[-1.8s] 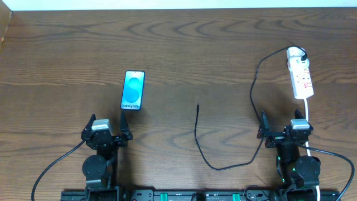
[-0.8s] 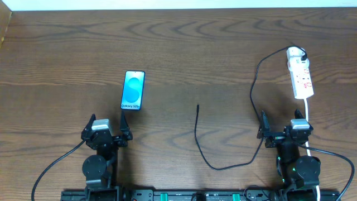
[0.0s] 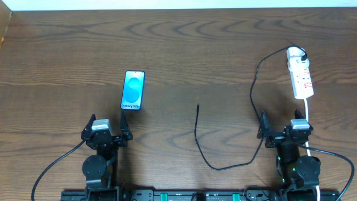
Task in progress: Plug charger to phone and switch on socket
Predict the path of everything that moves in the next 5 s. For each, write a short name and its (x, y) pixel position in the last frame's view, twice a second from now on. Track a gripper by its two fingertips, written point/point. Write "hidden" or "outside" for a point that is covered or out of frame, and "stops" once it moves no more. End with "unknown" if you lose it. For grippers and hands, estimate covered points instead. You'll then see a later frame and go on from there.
robot's left gripper: (96, 115)/(122, 112) (96, 115)/(122, 112) (96, 115)/(122, 112) (96, 115)/(122, 112) (96, 115)/(122, 112) (96, 115)/(122, 112) (96, 115)/(122, 112) (96, 115)/(122, 112) (95, 114)/(121, 111) (84, 82)/(113, 79) (83, 51)/(112, 47)

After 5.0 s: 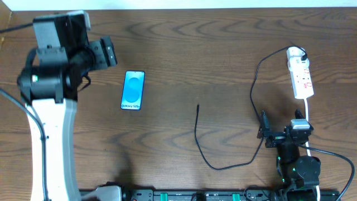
robot's left gripper: (83, 51)/(112, 47) (96, 71)/(122, 66) (96, 73)/(125, 67) (108, 77)/(136, 73) (117, 84)/(142, 81) (117, 83)/(141, 80) (118, 88)/(142, 86) (119, 93)/(143, 91) stops

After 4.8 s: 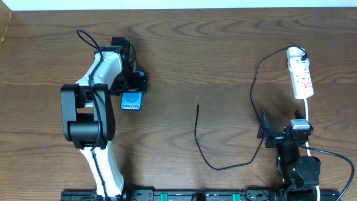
robot's left gripper: (120, 94)/(143, 93) (120, 94)/(144, 92) (125, 92)/(148, 92) (125, 89)/(148, 89) (124, 93)/(147, 93) (124, 92)/(148, 92) (125, 92)/(147, 92) (127, 92)/(145, 92) stops

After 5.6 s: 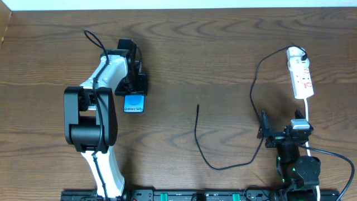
blue-screen smartphone: (135, 93) (132, 83) (157, 77) (176, 74) (179, 75) stops
robot's left gripper: (127, 94)/(144, 95) (124, 84)/(141, 85) (152, 81)/(166, 75) (173, 82)/(179, 65) (178, 81)/(181, 60) stops

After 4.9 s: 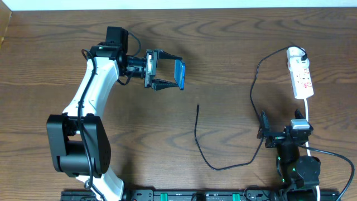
blue-screen smartphone: (180, 74) (180, 74) (180, 74) (180, 74) (178, 75) (175, 76) (173, 79) (170, 83) (174, 85) (178, 88) (182, 90)
robot's left gripper: (178, 81)/(181, 60) (178, 81)/(181, 60) (178, 81)/(181, 60) (178, 81)/(181, 60) (178, 81)/(181, 60) (176, 82)/(179, 62) (166, 86)/(171, 68) (168, 91)/(175, 74) (172, 94)/(180, 78) (174, 95)/(180, 78) (179, 98)/(185, 80)
robot's right gripper: (263, 112)/(294, 111) (263, 112)/(294, 111) (263, 112)/(294, 111) (263, 112)/(294, 111) (262, 112)/(293, 108) (266, 107)/(301, 101) (257, 86)/(290, 77) (245, 84)/(274, 74) (231, 86)/(252, 84) (226, 84)/(244, 86) (220, 87)/(237, 89)

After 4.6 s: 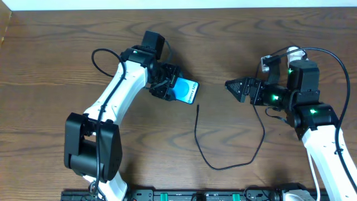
blue-screen smartphone: (178, 88) (183, 90) (189, 91) (194, 91) (200, 92) (202, 94) (207, 92) (215, 76) (221, 51) (208, 51) (202, 55)
robot's left gripper: (175, 96)/(182, 79) (180, 98)/(187, 81) (189, 100)/(196, 82) (198, 101)/(204, 84) (201, 101)/(208, 83) (203, 102)/(209, 84) (205, 98)/(209, 87) (197, 92)/(205, 69) (186, 65)/(194, 38) (185, 59)/(191, 31) (184, 51)/(187, 37)
robot's right gripper: (226, 84)/(244, 87) (217, 89)/(234, 91) (205, 91)/(221, 92) (201, 93)/(216, 94) (204, 93)/(213, 94) (208, 93)/(211, 93) (210, 94)/(210, 94) (233, 74)/(233, 74) (227, 52)/(227, 52) (209, 52)/(209, 52) (206, 55)/(206, 55)

